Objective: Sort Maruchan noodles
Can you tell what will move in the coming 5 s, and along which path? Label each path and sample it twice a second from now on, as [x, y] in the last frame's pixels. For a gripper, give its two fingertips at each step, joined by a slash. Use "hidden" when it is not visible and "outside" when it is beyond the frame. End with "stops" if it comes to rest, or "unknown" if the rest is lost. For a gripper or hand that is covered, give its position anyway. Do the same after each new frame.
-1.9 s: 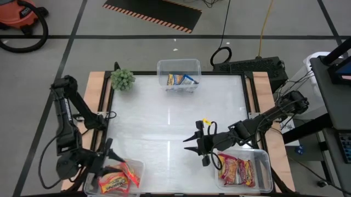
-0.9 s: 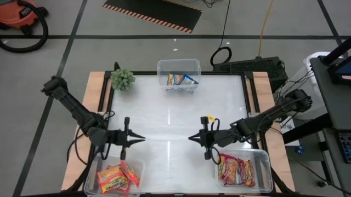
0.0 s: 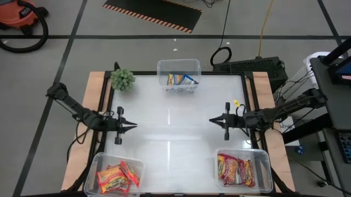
robot's left gripper: [137, 125]/[137, 127] [140, 124]/[140, 125] [140, 123]/[140, 125] [140, 121]/[140, 123] [140, 114]/[140, 116] [140, 114]/[140, 116] [140, 113]/[140, 115] [140, 113]/[140, 115] [140, 113]/[140, 114] [139, 115]/[139, 116] [137, 112]/[137, 114]
robot's right gripper: [209, 120]/[209, 120] [213, 117]/[213, 117] [216, 118]/[216, 118] [216, 119]/[216, 119] [217, 118]/[217, 118] [220, 117]/[220, 117] stops

